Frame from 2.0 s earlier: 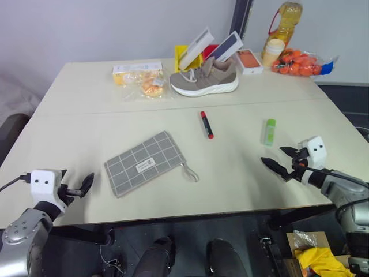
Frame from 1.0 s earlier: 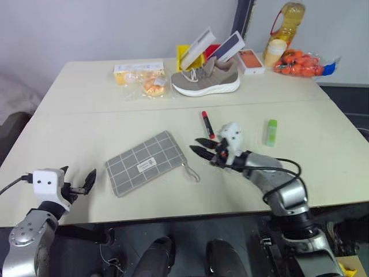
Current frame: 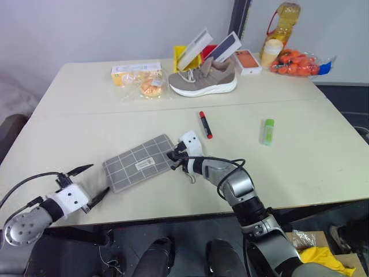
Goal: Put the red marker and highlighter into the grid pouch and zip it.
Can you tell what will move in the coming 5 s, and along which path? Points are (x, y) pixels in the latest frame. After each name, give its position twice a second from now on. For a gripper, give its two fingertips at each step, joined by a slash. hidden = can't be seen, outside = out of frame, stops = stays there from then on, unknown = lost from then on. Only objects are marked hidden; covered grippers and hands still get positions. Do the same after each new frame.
grey grid zipper pouch: (142, 163) (142, 162) (144, 152) (154, 139) (165, 137) (168, 137) (172, 134) (156, 127) (159, 126) (162, 124) (170, 126)
left gripper: (94, 164)/(110, 186) (128, 169)/(126, 183) (135, 158)/(134, 164) (143, 144)/(144, 149) (154, 143)/(155, 148) (160, 144)/(160, 148) (160, 140)/(161, 144) (145, 134)/(148, 138) (148, 132)/(151, 136) (152, 131)/(154, 134) (155, 133)/(157, 137)
right gripper: (167, 154)/(169, 152) (167, 153)/(169, 151) (180, 140)/(187, 135) (188, 136)/(201, 128) (185, 138)/(189, 136) (169, 148)/(172, 146) (153, 162)/(156, 160) (201, 132)/(211, 126) (206, 130)/(213, 124) (210, 127)/(215, 122) (206, 135)/(212, 129)

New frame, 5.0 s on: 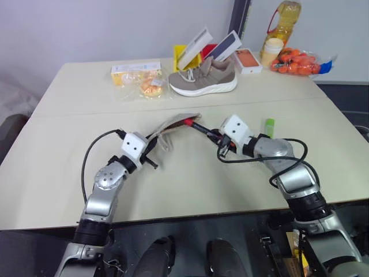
grey grid zipper pouch: (170, 126) (186, 144) (186, 137) (182, 128) (177, 127) (179, 127) (190, 139) (191, 133) (205, 117) (202, 117) (197, 125)
green highlighter: (269, 132) (269, 132) (269, 132) (273, 132) (242, 116) (214, 131) (208, 144) (199, 132) hidden hidden hidden
left gripper: (155, 133)/(157, 137) (175, 153)/(174, 158) (172, 144)/(173, 149) (170, 137)/(172, 141) (163, 136)/(165, 139) (163, 135)/(166, 138) (174, 146)/(175, 151) (174, 139)/(176, 144) (185, 125)/(188, 128) (183, 124)/(186, 128) (173, 127)/(179, 133)
right gripper: (206, 135)/(212, 129) (195, 151)/(197, 147) (216, 140)/(229, 117) (257, 137)/(275, 130) (243, 126)/(251, 119) (216, 138)/(222, 129) (211, 149)/(212, 138) (203, 136)/(209, 114) (186, 143)/(199, 129) (196, 131)/(200, 127) (232, 118)/(237, 114)

